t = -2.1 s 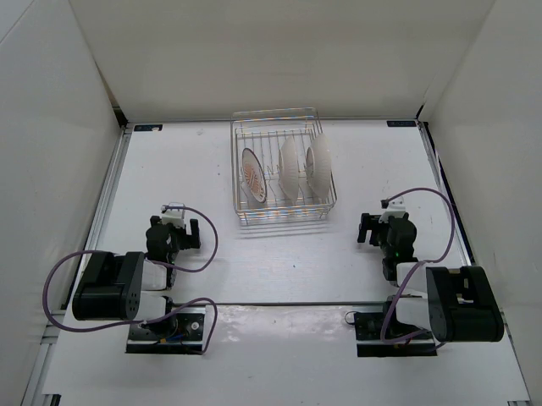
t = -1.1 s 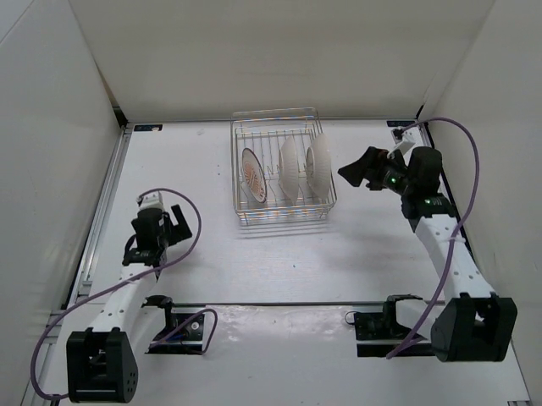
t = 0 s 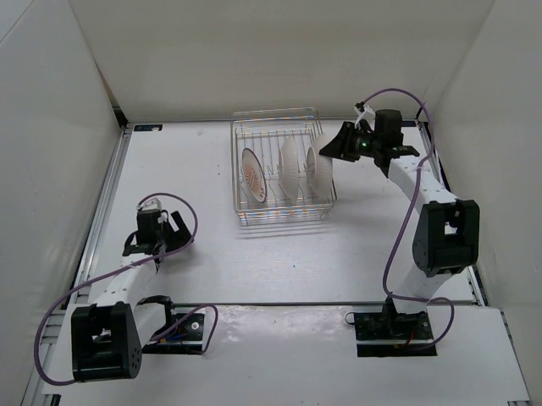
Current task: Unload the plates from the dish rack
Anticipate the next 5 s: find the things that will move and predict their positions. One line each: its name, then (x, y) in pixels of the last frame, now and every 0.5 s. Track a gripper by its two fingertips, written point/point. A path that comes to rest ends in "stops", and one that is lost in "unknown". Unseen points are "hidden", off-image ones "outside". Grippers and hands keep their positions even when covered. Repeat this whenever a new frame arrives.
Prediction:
wire dish rack: (283, 167) (284, 165) (292, 167) (298, 168) stops
brown-rimmed floral plate: (320, 166) (321, 163) (327, 150) (342, 147) (366, 189) (398, 257) (391, 257) (383, 256) (378, 257) stops
brown-rimmed floral plate: (289, 169) (292, 168) (300, 169) (306, 171) stops
small orange sunburst plate: (254, 175) (257, 174) (264, 175) (269, 176) stops
robot's left gripper: (167, 247)/(190, 235) (167, 244)/(189, 231) (167, 243)/(189, 231) (167, 244)/(189, 231) (169, 245)/(191, 232) (184, 253)/(204, 242) (191, 254)/(211, 248) stops
robot's right gripper: (321, 151)/(326, 152) (321, 151)/(321, 151) (326, 147)/(326, 147) (342, 120)/(342, 120) (366, 182)/(366, 182) (383, 242)/(383, 242) (374, 235)/(375, 236) (353, 249)/(369, 254) (350, 202)/(360, 204) (317, 154)/(326, 156) (304, 151)/(309, 151)

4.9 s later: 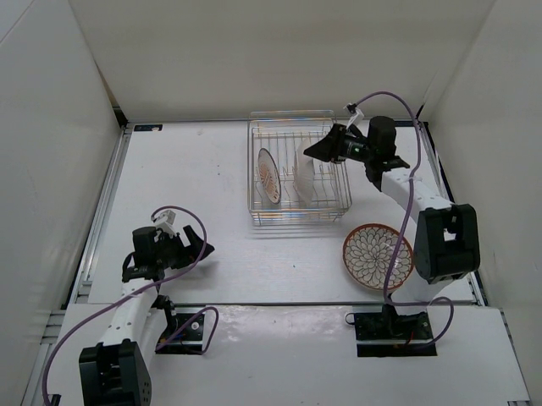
brown-rimmed floral plate: (378, 256) (380, 257) (379, 257) (379, 257) (379, 257) (379, 257) (379, 257) (379, 257) (384, 261) stops
brown-rimmed floral plate: (304, 171) (304, 171) (302, 168) (302, 163) (307, 150) (335, 151) (381, 203) (399, 249) (396, 254) (391, 256) (388, 260)
robot's right gripper: (305, 150)/(310, 151) (305, 153)/(306, 154) (304, 150)/(305, 150) (306, 145)/(306, 145) (309, 129)/(309, 129) (333, 126)/(333, 126) (373, 182)/(373, 182) (387, 227)/(387, 227) (378, 235)/(378, 235) (364, 238)/(376, 239) (370, 234)/(397, 240)

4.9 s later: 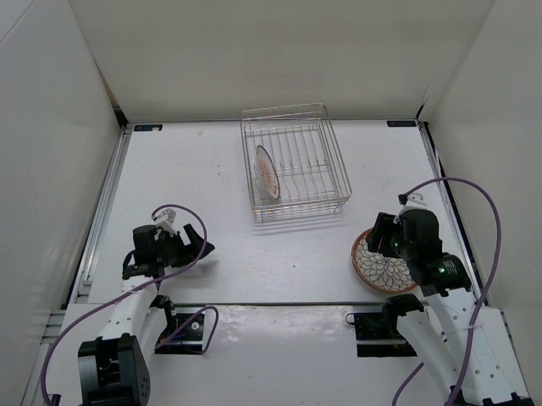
brown-rimmed floral plate: (387, 261) (387, 261) (387, 261) (387, 262) (388, 262) (382, 259) (377, 257) stops
brown-rimmed floral plate: (388, 260) (388, 260) (388, 260) (388, 260) (389, 261) (383, 258) (377, 255) stops
robot's left gripper: (194, 253)/(213, 247) (194, 253)/(213, 247) (194, 253)/(213, 247) (194, 254)/(213, 247) (194, 254)/(213, 247) (194, 253)/(213, 247) (194, 253)/(213, 247) (190, 239)/(209, 230) (220, 149)/(238, 144) (249, 155)/(271, 153) (243, 163)/(267, 160)
robot's right gripper: (367, 237)/(386, 240) (399, 247)/(426, 265) (399, 268)/(421, 292) (392, 261)/(411, 284) (363, 244)/(375, 263) (351, 229)/(361, 246) (346, 224)/(359, 240) (356, 215)/(380, 224) (371, 255)/(400, 261) (367, 261)/(396, 267) (366, 261)/(394, 267)

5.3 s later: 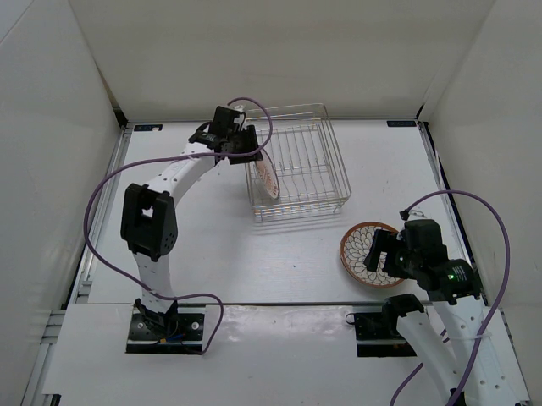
small orange sunburst plate: (267, 172) (262, 172) (257, 172) (260, 167) (260, 163) (249, 195) (239, 247) (237, 277) stops
robot's left gripper: (249, 160)/(262, 157) (253, 158)/(259, 157) (248, 158)/(253, 157) (253, 152)/(258, 152) (259, 137)/(263, 138) (224, 177)/(225, 177) (225, 253)/(226, 253) (213, 266)/(224, 261) (199, 258)/(223, 252) (180, 246)/(206, 250) (168, 245)/(196, 250)

